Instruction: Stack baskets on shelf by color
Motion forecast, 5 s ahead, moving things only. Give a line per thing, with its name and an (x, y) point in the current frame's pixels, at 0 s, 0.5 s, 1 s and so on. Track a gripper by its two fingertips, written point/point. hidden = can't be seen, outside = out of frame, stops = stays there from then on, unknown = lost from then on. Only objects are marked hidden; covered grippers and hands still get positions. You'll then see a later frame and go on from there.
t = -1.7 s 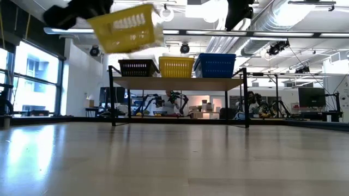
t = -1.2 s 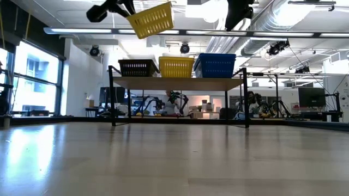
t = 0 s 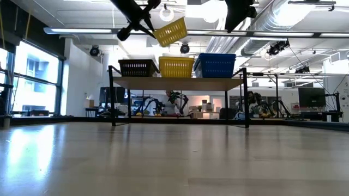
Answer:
yellow plastic basket: (171, 32) (173, 39) (174, 47) (175, 53) (176, 54) (175, 57) (175, 63) stops
robot's left gripper: (156, 37)/(156, 37) (159, 47)/(159, 47) (159, 53)/(159, 53) (158, 54)/(160, 53) (159, 53)/(161, 52) (161, 52)/(163, 50) (158, 53)/(164, 49) (160, 50)/(164, 47) (156, 27)/(159, 24) (147, 0)/outside outside
robot's right gripper: (227, 30)/(229, 32) (227, 30)/(229, 32) (228, 30)/(230, 32) (230, 31)/(232, 33) (231, 31)/(232, 33) (231, 31)/(232, 33) (231, 31)/(233, 33) (231, 31)/(233, 33) (244, 24)/(246, 27) (266, 4)/(269, 8) (323, 9)/(328, 12)

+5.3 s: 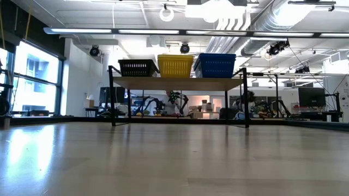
black plastic basket: hidden hidden hidden hidden hidden (271, 69) (203, 38) (181, 31) (170, 26) stops
robot's left gripper: outside outside outside outside outside outside outside (146, 5)/(144, 5) (157, 17)/(154, 21) (159, 27)/(156, 32) (157, 31)/(157, 31)
robot's right gripper: outside outside outside outside outside (280, 51)/(280, 51) (219, 32)/(219, 32) (196, 30)/(196, 30) (191, 29)/(191, 29) (190, 26)/(190, 26) (189, 25)/(190, 25)

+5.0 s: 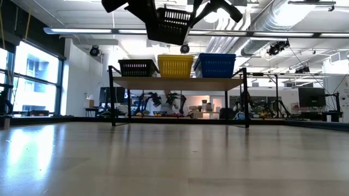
black plastic basket: (170, 26) (160, 27) (151, 27) (143, 37) (140, 48) (140, 54) (139, 61) (138, 66) stops
robot's left gripper: (157, 31)/(157, 31) (149, 20)/(149, 20) (140, 16)/(140, 16) (135, 30)/(135, 30) (129, 38)/(129, 38) (130, 48)/(130, 48) (131, 49)/(131, 49) (133, 48)/(131, 47) (129, 7)/(127, 2) (121, 4)/outside (97, 15)/(94, 8)
robot's right gripper: (189, 25)/(190, 25) (190, 16)/(198, 22) (193, 1)/(201, 8) (194, 4)/(202, 11) outside/(209, 3) outside/(209, 3) outside/(209, 3) outside/(209, 3) outside/(209, 3) outside/(207, 0) outside

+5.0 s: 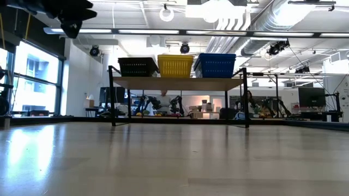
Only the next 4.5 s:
robot's left gripper: (97, 15)/(94, 8) (92, 24)/(89, 17) (95, 39)/(92, 32) (94, 42)/(90, 36) stops
robot's right gripper: outside outside outside outside (273, 25)/(271, 35) (268, 50)/(268, 59) (269, 58)/(269, 65) stops

